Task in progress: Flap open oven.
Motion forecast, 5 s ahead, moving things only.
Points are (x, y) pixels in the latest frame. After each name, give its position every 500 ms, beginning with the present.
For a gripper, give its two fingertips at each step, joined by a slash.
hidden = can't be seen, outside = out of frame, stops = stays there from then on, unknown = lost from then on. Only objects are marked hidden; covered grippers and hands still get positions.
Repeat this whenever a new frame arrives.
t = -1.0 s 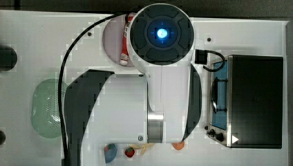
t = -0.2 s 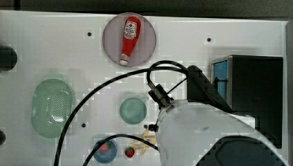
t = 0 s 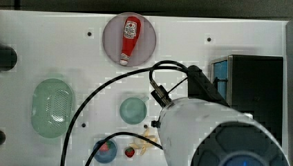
blue oven door with black handle: (220, 94) (220, 94) (220, 94) (220, 94) (220, 94) (220, 94) (219, 94) (215, 94) (205, 94) (194, 94) (194, 94)
gripper: (177, 118)/(166, 103) (187, 115)/(179, 106) (227, 116)/(218, 111) (245, 102)/(237, 100) (227, 103)/(219, 102) (227, 98)/(219, 97) (228, 100)/(219, 100) (213, 96)/(205, 97) (190, 94)/(184, 95) (179, 98)/(174, 99) (177, 96)/(173, 97)

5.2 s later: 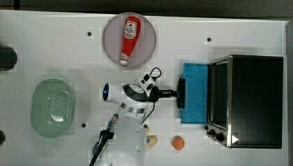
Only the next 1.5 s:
gripper: (177, 95)/(173, 95) (166, 86)/(160, 83) (158, 76)/(153, 68) (178, 88)/(173, 78)

